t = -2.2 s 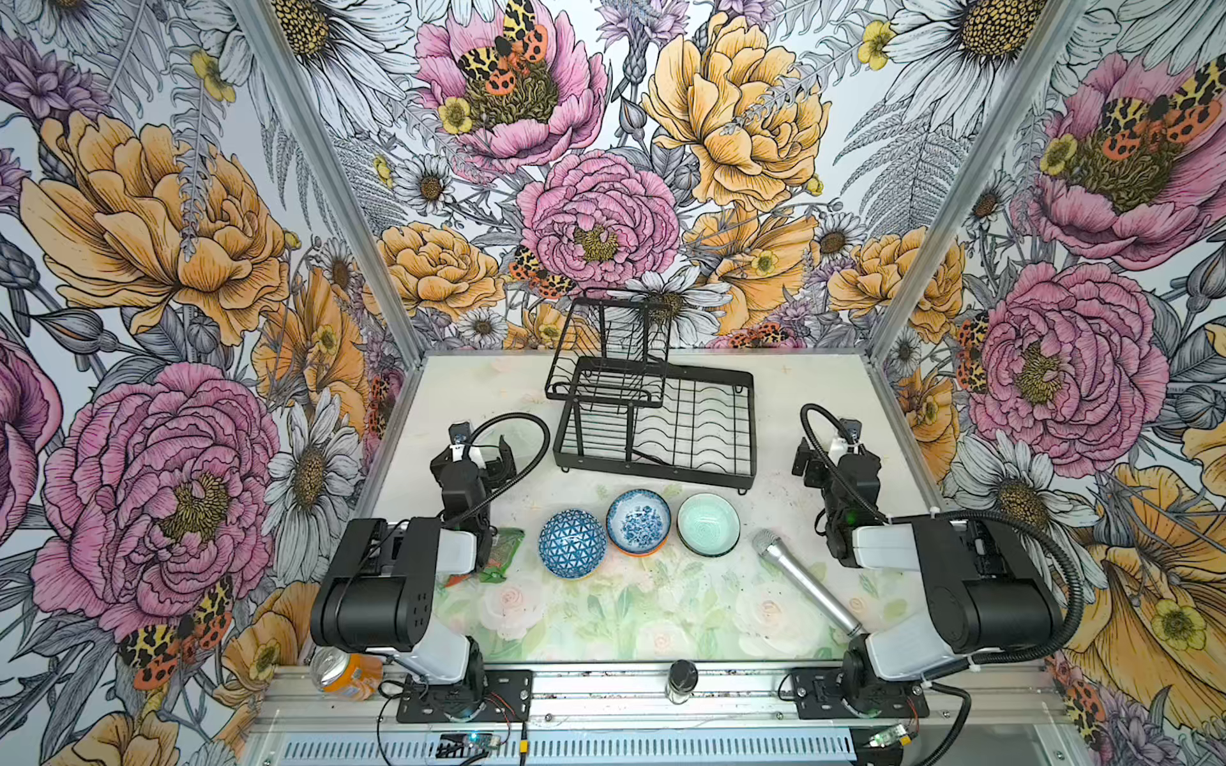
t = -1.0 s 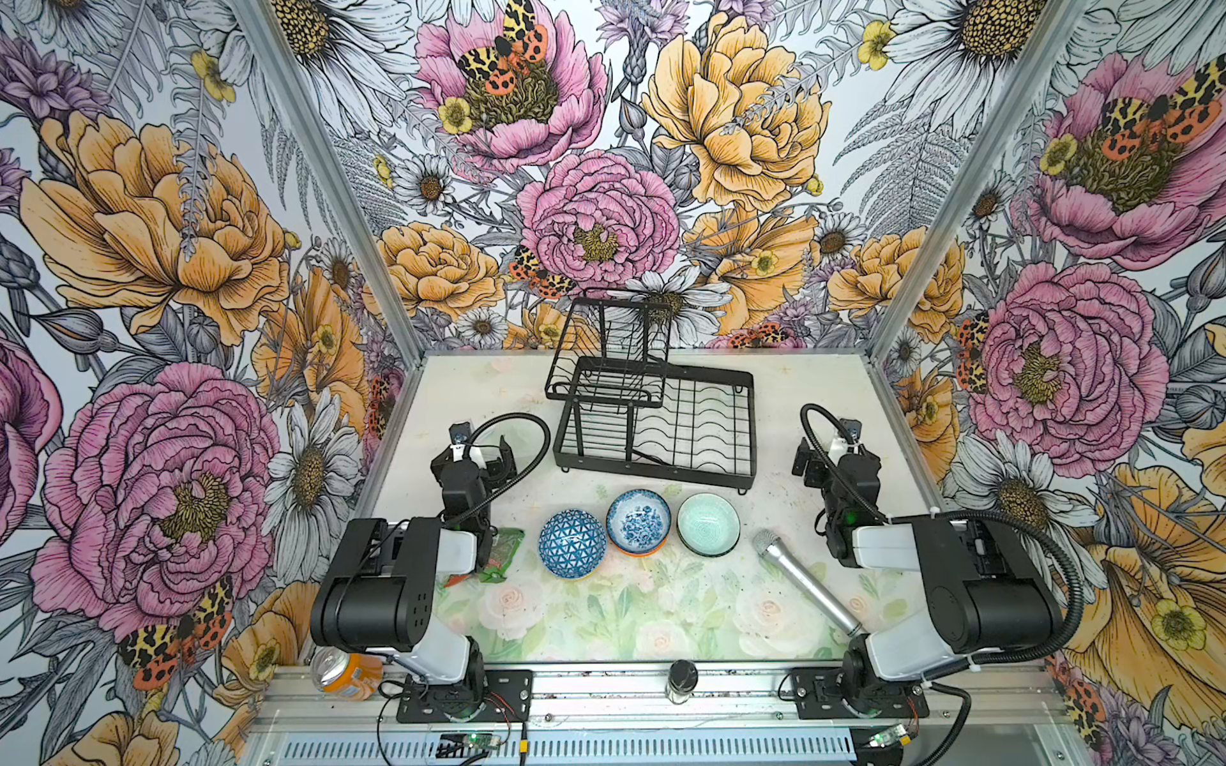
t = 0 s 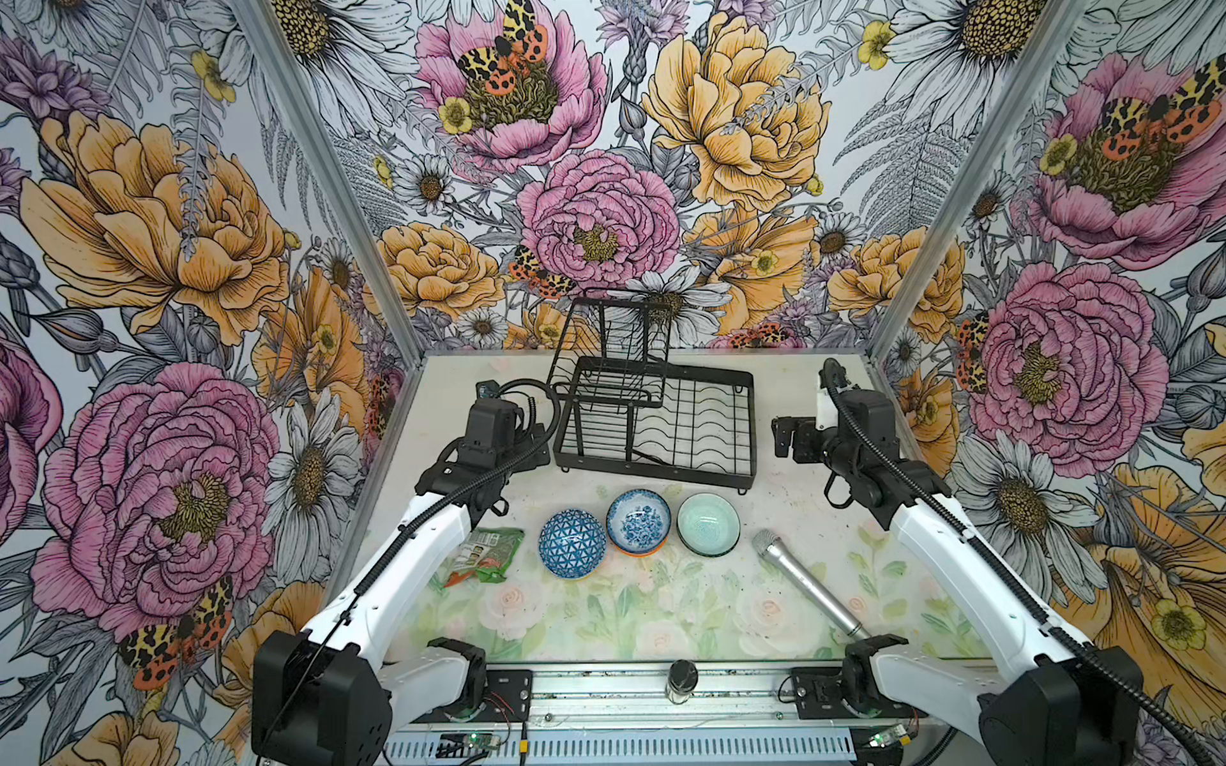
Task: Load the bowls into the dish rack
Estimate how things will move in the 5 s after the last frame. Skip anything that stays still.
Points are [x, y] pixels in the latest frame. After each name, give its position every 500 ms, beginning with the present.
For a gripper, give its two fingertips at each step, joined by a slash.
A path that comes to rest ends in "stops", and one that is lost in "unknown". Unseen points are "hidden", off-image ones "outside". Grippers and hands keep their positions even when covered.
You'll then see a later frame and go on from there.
blue lattice-patterned bowl: [571, 542] [571, 542] [572, 542] [572, 542] [575, 540] [577, 538] [574, 540] [574, 539] [576, 534] [580, 529] [608, 505]
robot's left gripper: [487, 444]/[539, 435] [524, 520]/[575, 512] [529, 551]/[566, 543] [533, 544]/[550, 542] [538, 547]/[546, 546] [546, 539]/[548, 538] [542, 543]/[544, 543] [543, 539]/[545, 539] [545, 531]/[548, 531] [544, 522]/[546, 522] [567, 502]/[569, 502]
robot's right gripper: [772, 424]/[825, 422] [747, 432]/[797, 426] [739, 433]/[788, 426] stops

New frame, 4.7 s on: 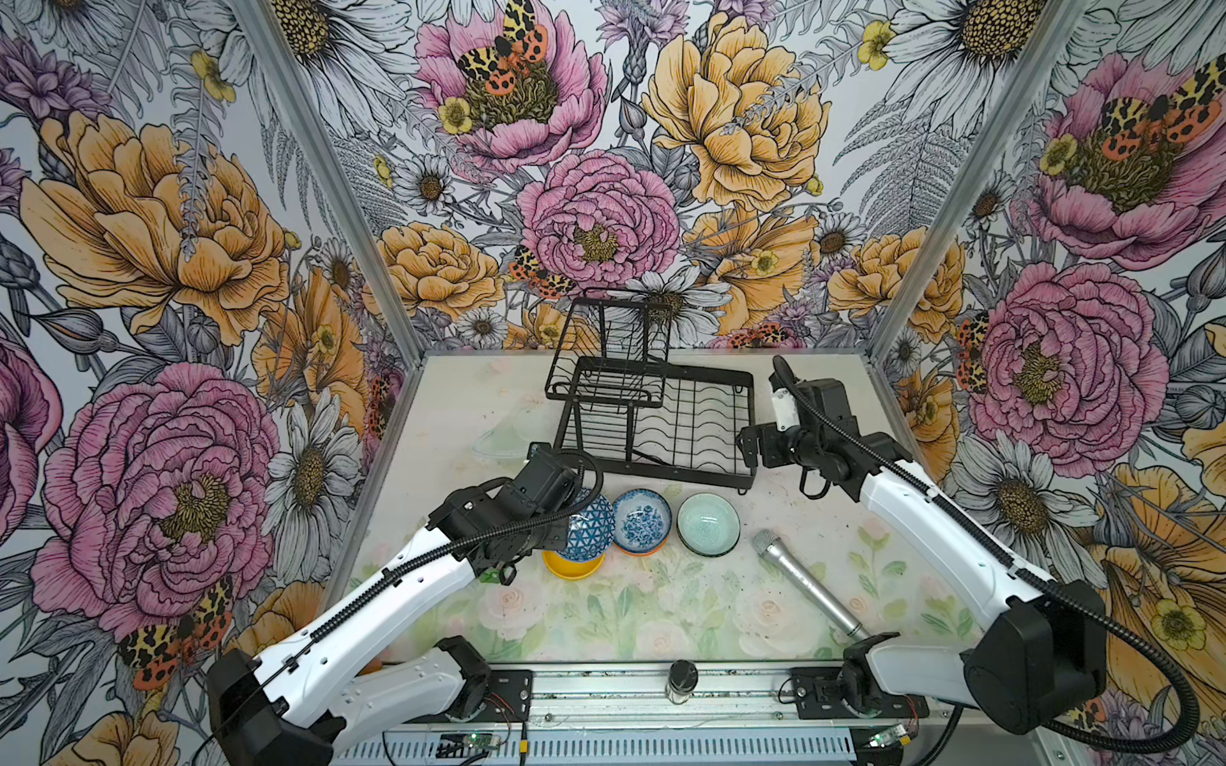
blue lattice-patterned bowl: [582, 527] [625, 490] [673, 437] [702, 412] [716, 404] [718, 408] [726, 417] [720, 404] [711, 391] [694, 387] [685, 386]
robot's left gripper: [547, 520]/[549, 520] [585, 485]/[588, 485] [640, 422]/[642, 423] [672, 396]/[674, 397] [684, 389]/[686, 390] [684, 394]/[686, 395] [581, 395]/[634, 413] [571, 409]/[623, 426] stops
robot's right gripper: [737, 441]/[785, 432] [734, 437]/[781, 428] [727, 425]/[775, 411] [715, 408]/[760, 394] [733, 393]/[750, 390] [737, 397]/[744, 396] [746, 400]/[753, 397] [739, 382]/[743, 378] [721, 377]/[723, 373] [703, 369]/[705, 365] [691, 368]/[693, 364]

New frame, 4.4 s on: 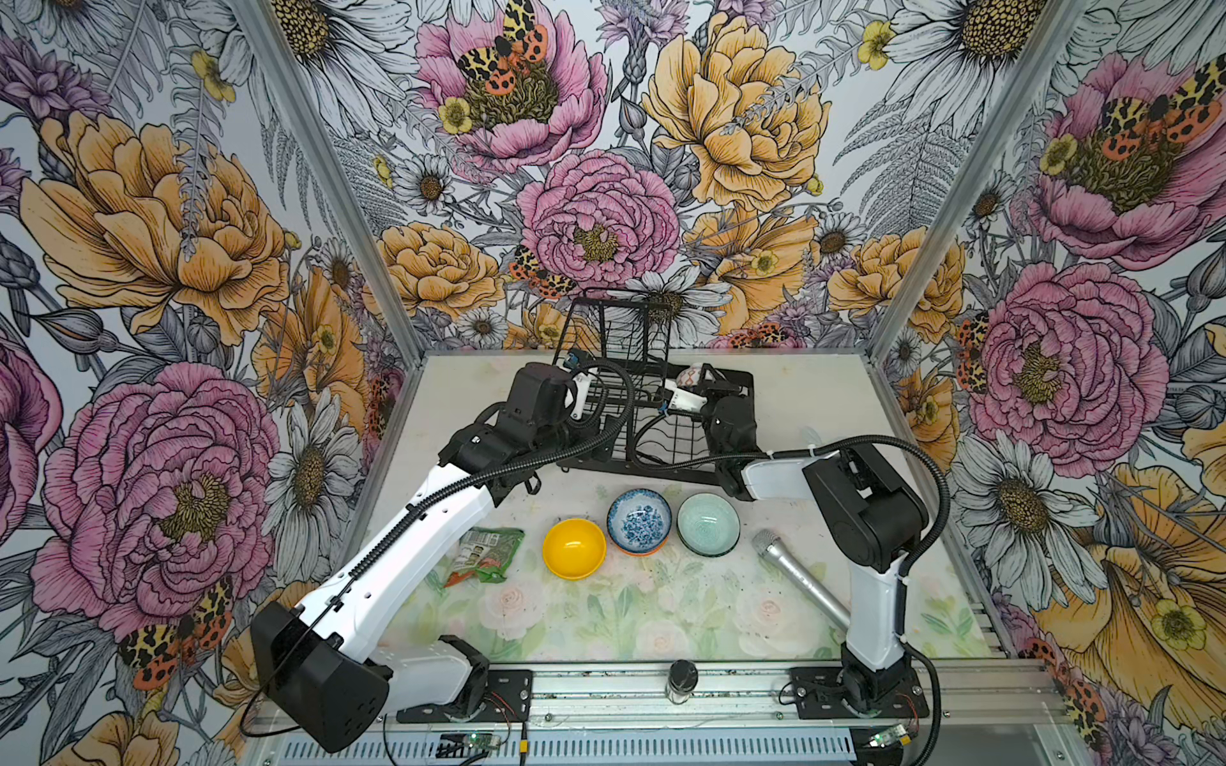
blue lattice-patterned bowl: [695, 387] [686, 386] [677, 386] [668, 385] stops
robot's right gripper: [705, 369]/[707, 365] [693, 368]/[695, 364] [683, 361]/[685, 357] [676, 363]/[678, 359] [672, 362]/[674, 358] [670, 362]/[672, 358] [670, 362]/[672, 358] [668, 364]/[670, 359] [667, 366]/[670, 358] [667, 382]/[682, 350] [679, 389]/[695, 355]

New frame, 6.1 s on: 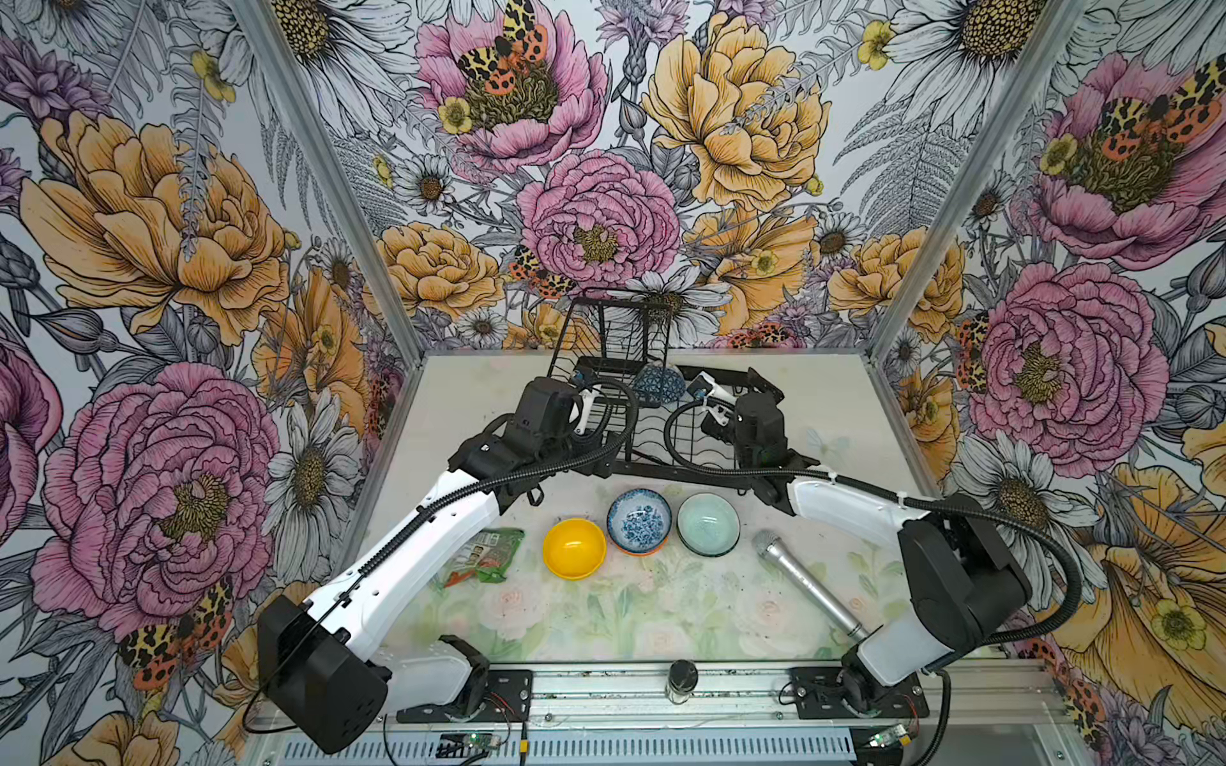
yellow bowl: [573, 548] [573, 548] [573, 548] [573, 548] [573, 548] [577, 545] [574, 533] [577, 517] [602, 489] [638, 466] [653, 455]
robot's left gripper: [571, 427]/[620, 444] [559, 443]/[608, 458] [547, 505]/[596, 510] [535, 541]/[577, 536] [543, 549]/[567, 546] [552, 547]/[555, 547] [546, 533]/[549, 533] [548, 511]/[552, 511] [569, 481]/[573, 481] [614, 456]/[617, 457] [628, 446]/[632, 446]
robot's right gripper: [715, 404]/[751, 371] [719, 429]/[768, 405] [722, 442]/[772, 420] [720, 445]/[770, 423] [720, 446]/[769, 424] [718, 448]/[767, 426] [717, 448]/[766, 427] [715, 450]/[763, 428] [712, 445]/[761, 426] [692, 443]/[742, 427] [676, 445]/[722, 432]

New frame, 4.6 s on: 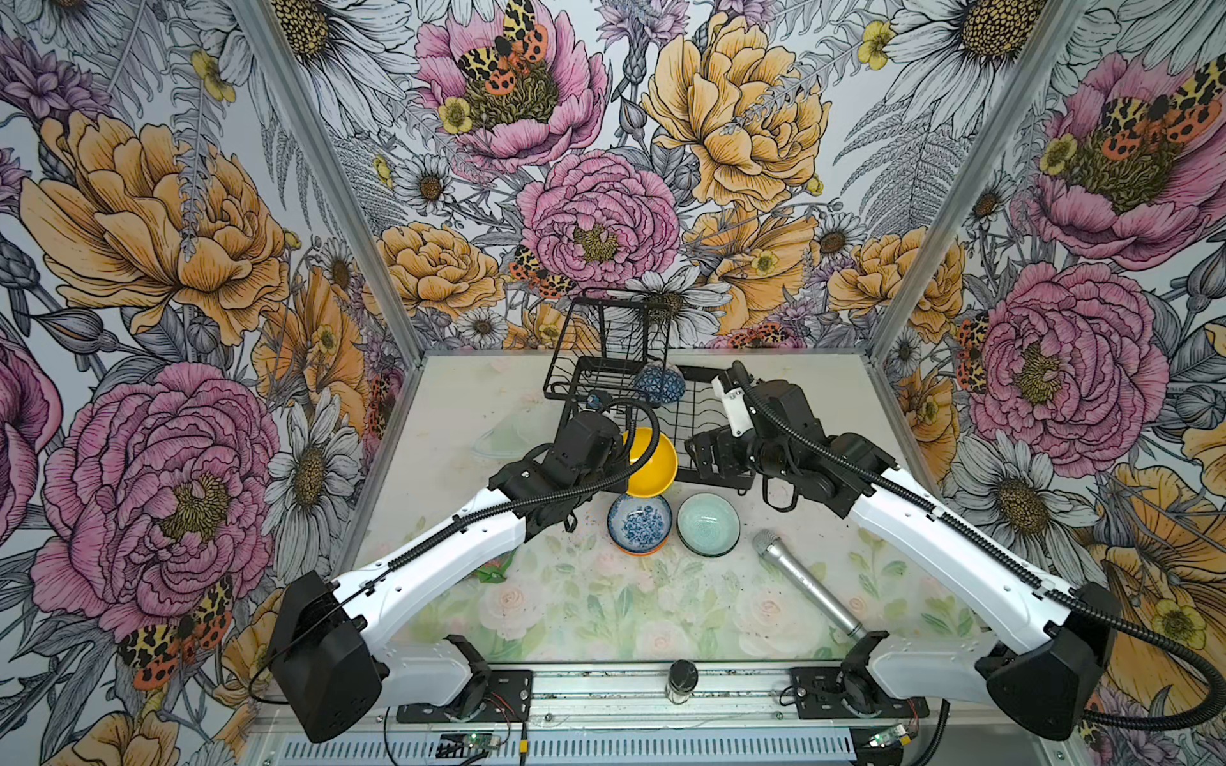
yellow bowl: [646, 462] [655, 454] [667, 452] [683, 448] [707, 434] [735, 407] [732, 391] [728, 377] [722, 379] stops
robot's left gripper: [617, 454]/[621, 454] [631, 444]/[634, 445] [645, 442]/[648, 442] [626, 439]/[652, 446] [583, 440]/[634, 455] [587, 445]/[637, 460] [581, 452]/[630, 468] [579, 451]/[629, 467] [579, 440]/[629, 456] stops
robot's right gripper: [687, 444]/[736, 429] [674, 445]/[719, 433] [682, 444]/[696, 441] [694, 444]/[700, 443] [734, 421]/[740, 419] [759, 385]/[764, 382] [750, 373]/[754, 369] [740, 358]/[743, 355] [729, 359]/[733, 356] stops

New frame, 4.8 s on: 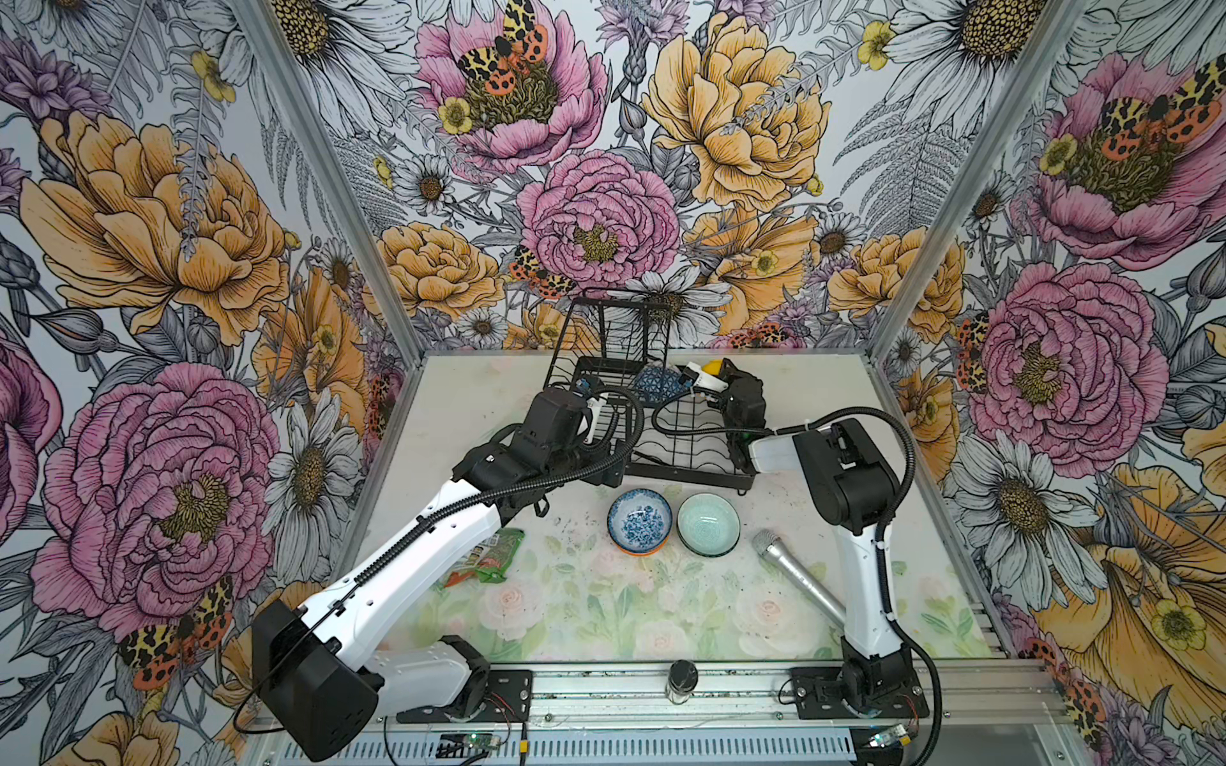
robot's left gripper: [580, 436]/[630, 452] [581, 437]/[631, 453] [583, 437]/[632, 453] [582, 437]/[632, 453] [578, 441]/[628, 457] [568, 454]/[618, 469] [564, 474]/[613, 489] [566, 503]/[614, 515] [583, 520]/[613, 526] [601, 521]/[615, 523] [610, 519]/[618, 520]
robot's right gripper: [725, 363]/[728, 359] [723, 367]/[725, 363] [721, 370]/[725, 363] [718, 378]/[740, 348] [720, 385]/[755, 356] [717, 406]/[766, 382] [718, 433]/[769, 414] stops

